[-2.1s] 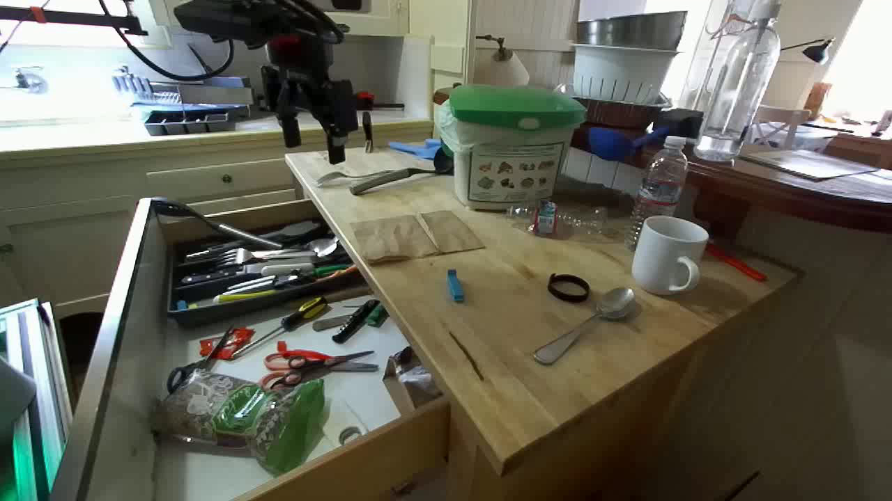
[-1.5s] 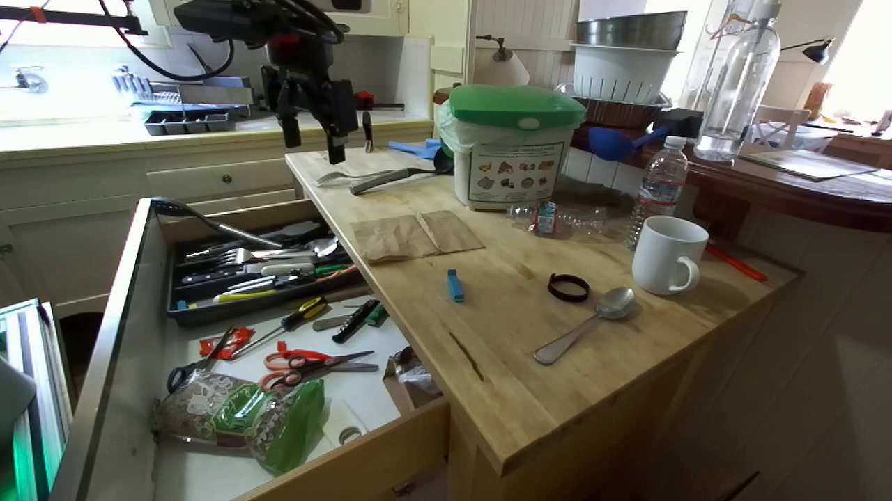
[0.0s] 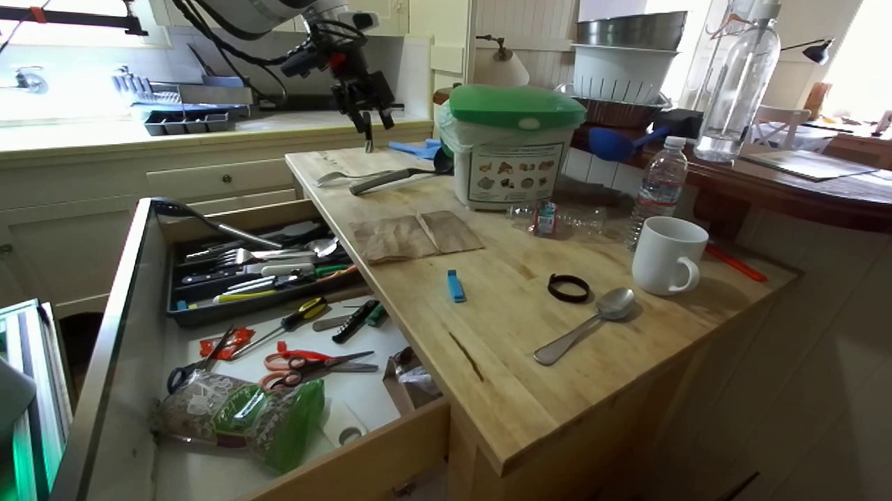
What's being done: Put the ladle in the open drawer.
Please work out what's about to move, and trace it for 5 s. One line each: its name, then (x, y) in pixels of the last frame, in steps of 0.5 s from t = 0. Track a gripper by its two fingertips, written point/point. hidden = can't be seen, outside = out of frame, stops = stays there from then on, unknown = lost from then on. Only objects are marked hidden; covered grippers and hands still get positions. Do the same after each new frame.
black ladle with grey handle: (404, 173) (404, 173) (404, 173) (404, 173) (401, 172) (380, 164) (359, 157) (345, 148) (338, 139) (322, 141) (281, 161)
gripper: (391, 128)/(365, 132) (401, 134)/(375, 136) (409, 164)/(384, 159) (412, 172)/(388, 167) (413, 179)/(400, 175) (405, 178)/(399, 177) (367, 160)/(359, 161) (346, 161)/(337, 164) (345, 146)/(336, 151) (333, 143)/(326, 149) (286, 161)/(279, 166)

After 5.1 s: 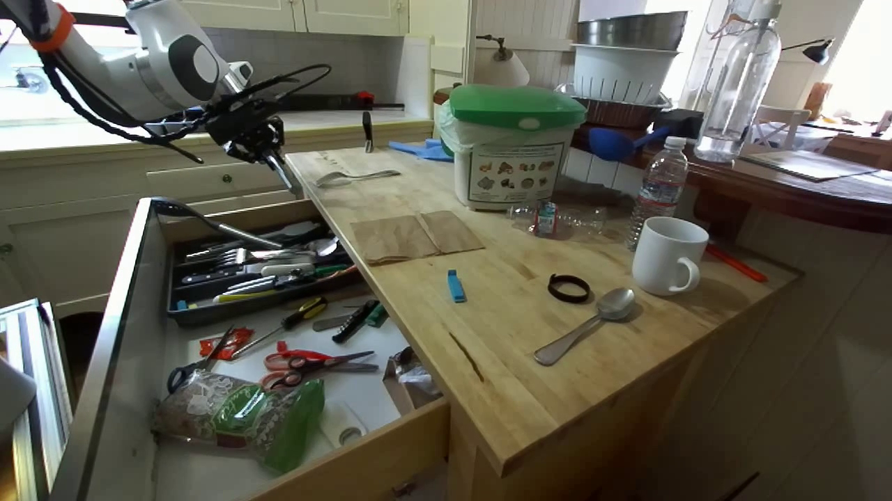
black ladle with grey handle: (276, 164) (257, 176) (240, 189) (248, 199) (248, 208) (247, 211) (248, 213) (247, 221) (247, 229) (249, 233) (251, 236)
gripper: (281, 163)/(273, 168) (255, 170)/(246, 175) (246, 196)/(235, 199) (255, 208)/(245, 210) (254, 213)/(245, 214) (243, 226)/(236, 225) (250, 220)/(244, 218) (246, 228)/(240, 224) (246, 235)/(240, 231) (247, 231)/(242, 225) (255, 234)/(249, 224)

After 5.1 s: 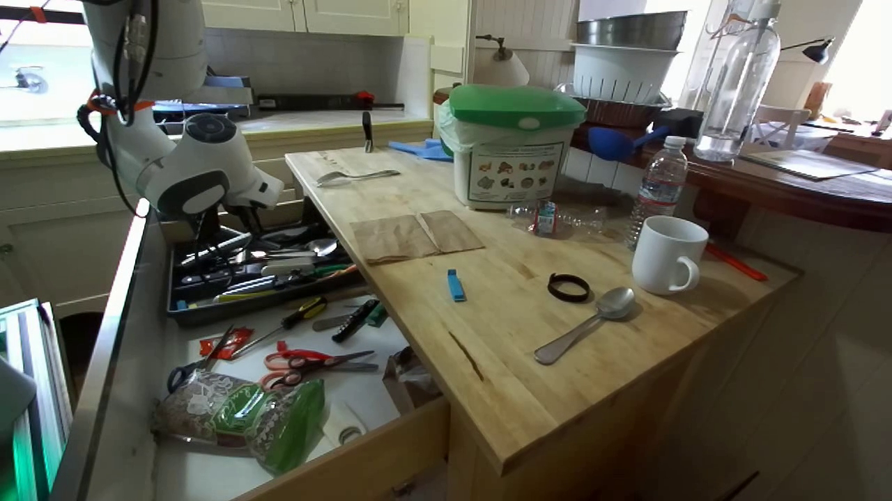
gripper: (257, 236)/(249, 223) (232, 235)/(212, 212) (222, 216)/(198, 200) (236, 215)/(221, 199) (234, 220)/(222, 202) (225, 224)/(221, 202) (216, 226)/(212, 199) (216, 229)/(217, 201) (215, 233)/(224, 204) (224, 237)/(239, 209) (225, 242)/(242, 216)

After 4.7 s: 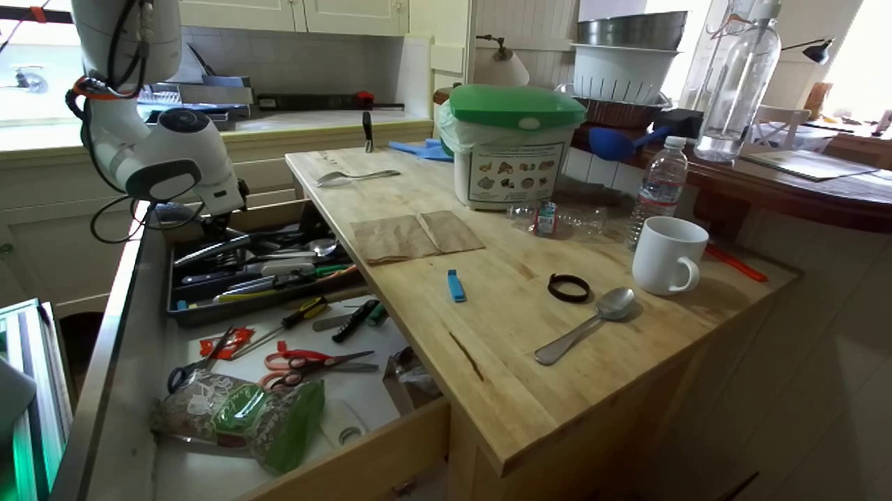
black ladle with grey handle: (251, 237) (251, 237) (251, 237) (252, 240) (255, 255) stops
black slotted spatula: (212, 225) (212, 227) (212, 227) (209, 220) (203, 207) (218, 205) (226, 206) (240, 204) (247, 202) stops
gripper: (226, 239)/(242, 212) (225, 244)/(242, 220) (229, 241)/(236, 232) (223, 232)/(225, 229) (215, 218)/(216, 215) (238, 216)/(238, 213) (247, 220)/(248, 217) (259, 224)/(260, 221) (262, 220)/(262, 218) (256, 227)/(256, 225) (268, 220)/(267, 218)

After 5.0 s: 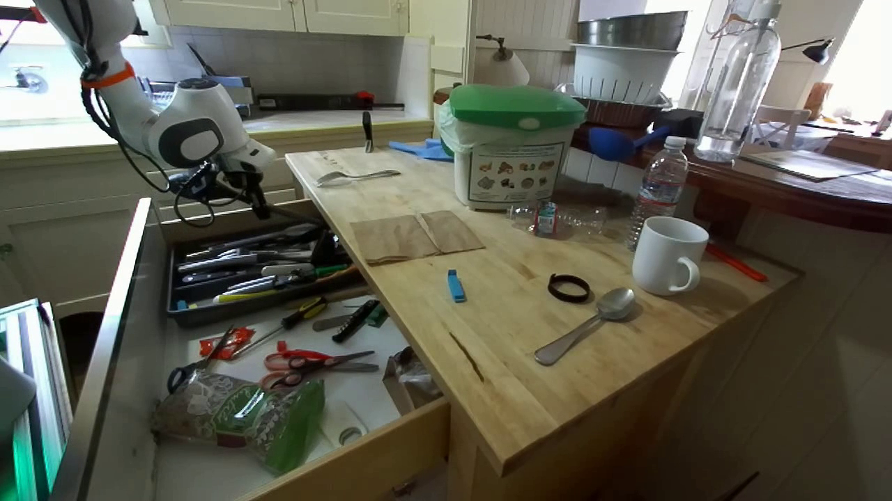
black slotted spatula: (251, 202) (254, 236) stops
gripper: (268, 220)/(267, 218) (280, 221)/(279, 219) (268, 235)/(261, 228) (259, 222)/(249, 206) (239, 222)/(243, 198) (232, 215)/(244, 188) (241, 241)/(258, 216) (241, 259)/(257, 235) (254, 265)/(266, 245) (257, 267)/(265, 253) (262, 265)/(266, 259)

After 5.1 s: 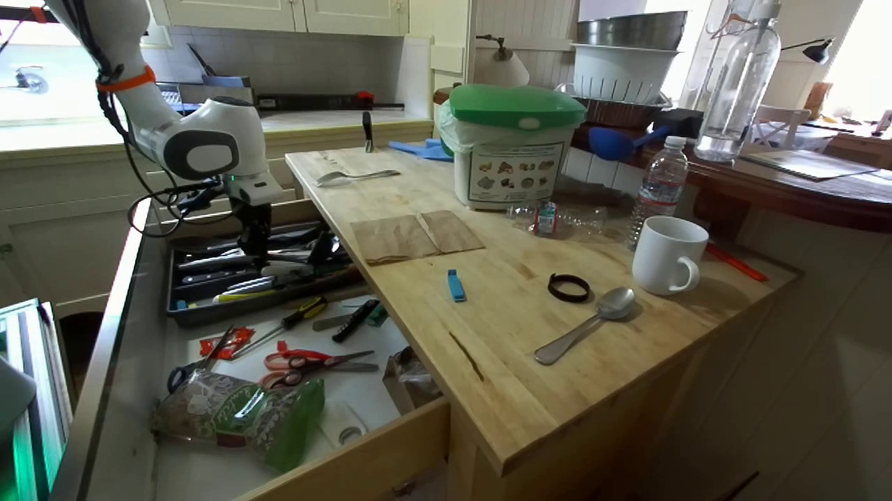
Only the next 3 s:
black ladle with grey handle: (259, 255) (255, 237) (250, 220) (252, 218) (258, 226) stops
gripper: (261, 264)/(263, 259) (244, 243)/(246, 238) (240, 220)/(241, 215) (248, 223)/(248, 217) (258, 228)/(258, 223) (257, 230)/(256, 218) (232, 220)/(233, 197)

